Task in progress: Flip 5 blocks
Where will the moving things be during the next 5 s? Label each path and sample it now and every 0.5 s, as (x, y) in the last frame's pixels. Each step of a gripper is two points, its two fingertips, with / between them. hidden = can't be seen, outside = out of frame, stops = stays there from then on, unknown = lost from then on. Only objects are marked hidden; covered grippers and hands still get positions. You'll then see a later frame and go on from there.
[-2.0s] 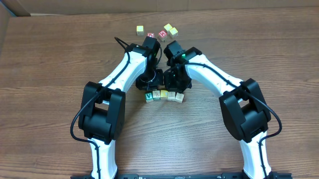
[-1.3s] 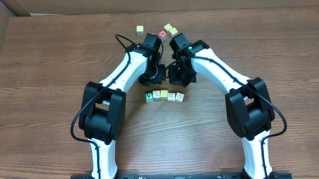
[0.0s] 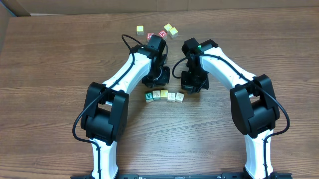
robot's left gripper: (163, 84)/(164, 84) (166, 87)/(166, 87) (165, 90)/(165, 90) (159, 74)/(159, 74) (155, 81)/(155, 81) (156, 86)/(156, 86) (157, 87)/(157, 87) (156, 86)/(156, 86) (155, 89)/(155, 89) (156, 90)/(156, 90) (154, 78)/(154, 77)

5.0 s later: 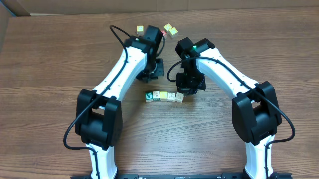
robot's left gripper: (154, 78)/(154, 77) (129, 73)/(129, 73) (124, 74)/(124, 74) (124, 74)/(124, 74) (124, 74)/(124, 74) (124, 74)/(124, 74) (124, 74)/(124, 74) (124, 74)/(124, 74) (124, 74)/(124, 74) (124, 84)/(124, 84) (136, 101)/(136, 101)
robot's right gripper: (185, 96)/(185, 96) (172, 110)/(172, 110) (172, 109)/(172, 109) (171, 106)/(171, 106) (171, 105)/(171, 105) (175, 107)/(175, 107) (191, 95)/(191, 95) (187, 101)/(187, 101) (183, 97)/(183, 97) (187, 96)/(188, 96) (189, 96)/(190, 96)

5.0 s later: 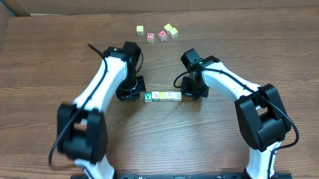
robot's left gripper: (136, 101)/(136, 101) (150, 111)/(150, 111) (146, 109)/(146, 109) (144, 106)/(144, 106) (145, 107)/(145, 107) (146, 104)/(146, 104) (147, 102)/(147, 102) (144, 99)/(144, 99) (140, 94)/(140, 94) (141, 97)/(141, 97) (142, 97)/(142, 97)
robot's right gripper: (189, 96)/(190, 96) (190, 95)/(191, 95) (190, 95)/(191, 95) (189, 94)/(191, 95) (189, 94)/(191, 95) (189, 94)/(191, 95) (189, 94)/(191, 94) (190, 95)/(191, 95) (190, 95)/(191, 95) (186, 96)/(186, 96) (183, 97)/(183, 97)

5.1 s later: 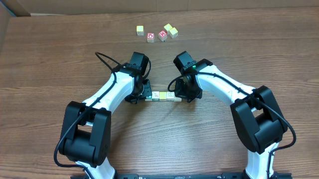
robot's left gripper: (142, 97)/(142, 97) (143, 97)/(143, 97) (143, 97)/(143, 97) (142, 97)/(142, 97) (140, 97)/(140, 97) (140, 97)/(140, 97) (141, 97)/(141, 97) (143, 97)/(143, 97) (143, 96)/(143, 96) (142, 93)/(142, 93) (143, 88)/(143, 88)
robot's right gripper: (183, 97)/(183, 97) (183, 98)/(183, 98) (185, 99)/(185, 99) (192, 101)/(192, 101) (190, 100)/(190, 100) (184, 101)/(184, 101) (185, 100)/(185, 100) (184, 99)/(184, 99) (183, 101)/(183, 101) (182, 105)/(182, 105) (180, 108)/(180, 108)

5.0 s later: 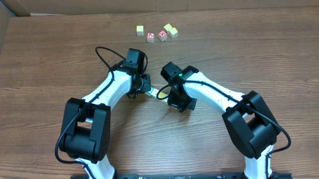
yellow block: (162, 97) (158, 99) stops
white picture block: (168, 100) hidden hidden hidden (160, 107) stops
robot's left gripper: (143, 88)/(143, 88) (142, 83)/(142, 83) (145, 81)/(145, 81) (146, 82)/(146, 82) (146, 82)/(146, 82) (145, 81)/(145, 81) (145, 74)/(145, 74) (148, 80)/(148, 80) (149, 82)/(149, 82) stops
robot's right gripper: (180, 108)/(180, 108) (171, 114)/(171, 114) (164, 118)/(164, 118) (166, 120)/(166, 120) (171, 114)/(171, 114) (181, 100)/(181, 100) (179, 115)/(179, 115) (171, 118)/(171, 118) (168, 121)/(168, 121) (167, 120)/(167, 120) (165, 121)/(165, 121)

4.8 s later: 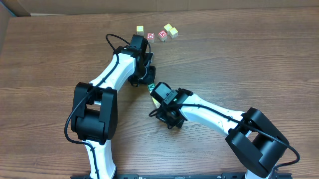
robot's left gripper: (150, 82)/(150, 82) (151, 82)/(151, 82) (151, 81)/(151, 81) (152, 78)/(152, 78) (131, 64)/(131, 64) (117, 74)/(117, 74) (91, 80)/(119, 69) stops
robot's right gripper: (167, 121)/(167, 121) (163, 122)/(163, 122) (161, 122)/(161, 122) (163, 127)/(163, 127) (187, 92)/(189, 92) (186, 85)/(198, 84) (194, 74)/(219, 73) (194, 74)/(219, 73) (196, 69)/(222, 68) (271, 28)/(307, 37) (303, 96)/outside

